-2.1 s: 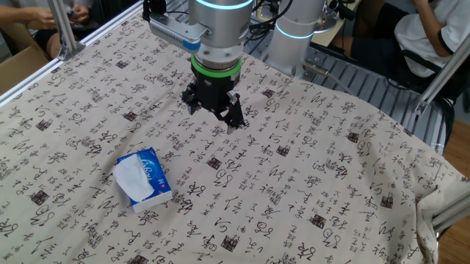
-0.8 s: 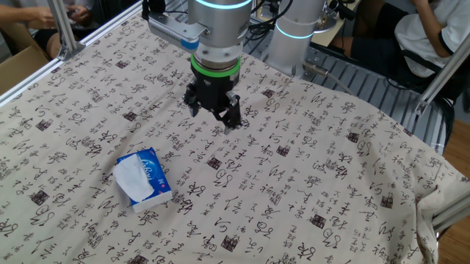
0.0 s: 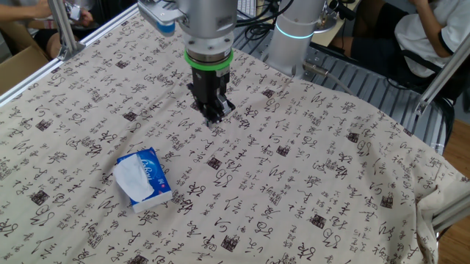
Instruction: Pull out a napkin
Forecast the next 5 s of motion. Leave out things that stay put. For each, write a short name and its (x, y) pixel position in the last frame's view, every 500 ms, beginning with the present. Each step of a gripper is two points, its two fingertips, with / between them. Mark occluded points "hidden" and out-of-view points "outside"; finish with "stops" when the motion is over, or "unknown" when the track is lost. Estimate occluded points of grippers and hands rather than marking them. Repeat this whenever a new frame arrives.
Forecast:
gripper: (213, 127)/(211, 126) (210, 129)/(210, 129) (201, 136)/(201, 136) (188, 142)/(188, 142) (175, 147)/(175, 147) (164, 157)/(164, 157) (157, 164)/(157, 164) (152, 170)/(152, 170) (148, 175)/(148, 175) (144, 181)/(144, 181) (143, 185)/(143, 185)

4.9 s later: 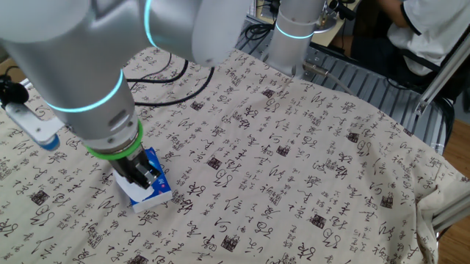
gripper: (143, 182)/(143, 182) (144, 186)/(144, 186) (148, 191)/(148, 191) (147, 198)/(147, 198) (146, 199)/(146, 199) (149, 206)/(144, 200) (153, 213)/(141, 195) (153, 219)/(132, 190) (149, 216)/(133, 195) (148, 215)/(132, 195) (144, 212)/(132, 198)

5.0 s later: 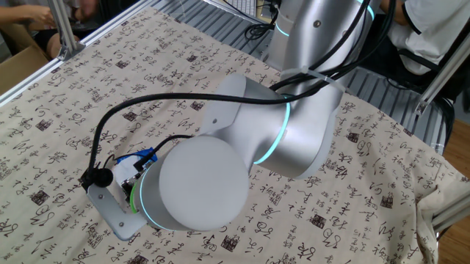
gripper: (144, 212)/(133, 198) (144, 212)/(133, 198) (143, 203)/(134, 192) (141, 198)/(135, 192) (143, 200)/(137, 193) (142, 204)/(136, 197) (141, 204)/(136, 197) (140, 203)/(135, 197) stops

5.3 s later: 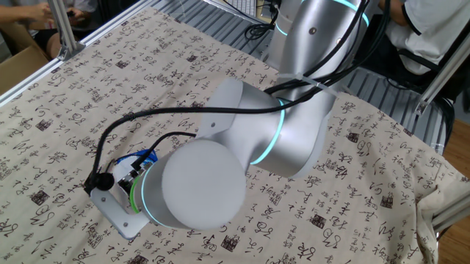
white paper napkin: (133, 178) (133, 178) (132, 179) (134, 177) (136, 177) (136, 177) hidden (152, 174) (154, 172) (157, 169) (160, 166)
gripper: (139, 202)/(135, 198) (137, 200)/(137, 200) (138, 200)/(138, 200) (136, 193)/(136, 193) (137, 187)/(137, 187) (142, 182)/(142, 182) (149, 173)/(149, 173) (157, 165)/(157, 165) (160, 158)/(160, 158) (163, 147)/(163, 147) (168, 136)/(168, 136)

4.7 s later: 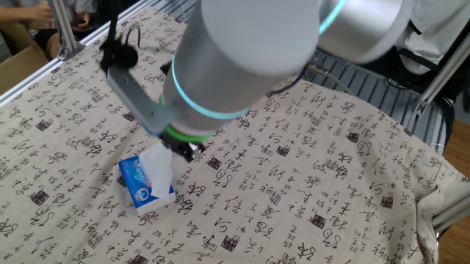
white paper napkin: (157, 169) (162, 165) (173, 158) (198, 151) (211, 152) (215, 157) (220, 172) (225, 180) stops
gripper: (165, 144)/(165, 144) (168, 135)/(168, 135) (178, 127)/(178, 127) (195, 127)/(195, 127) (206, 131)/(206, 131) (210, 139)/(210, 139) (216, 148)/(216, 148) (219, 162)/(219, 162) (219, 175)/(219, 175) (218, 182)/(218, 182) (218, 186)/(216, 183)

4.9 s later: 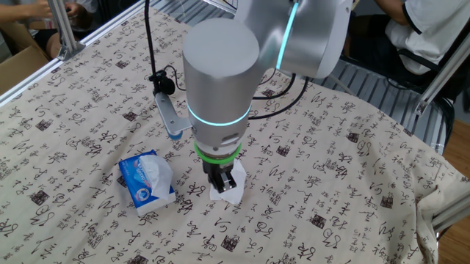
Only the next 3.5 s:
gripper: (218, 186)/(216, 182) (220, 192)/(214, 179) (218, 195)/(212, 180) (218, 186)/(212, 171) (210, 166)/(207, 159) (194, 158)/(191, 152) (178, 147)/(178, 147) (174, 144)/(174, 144)

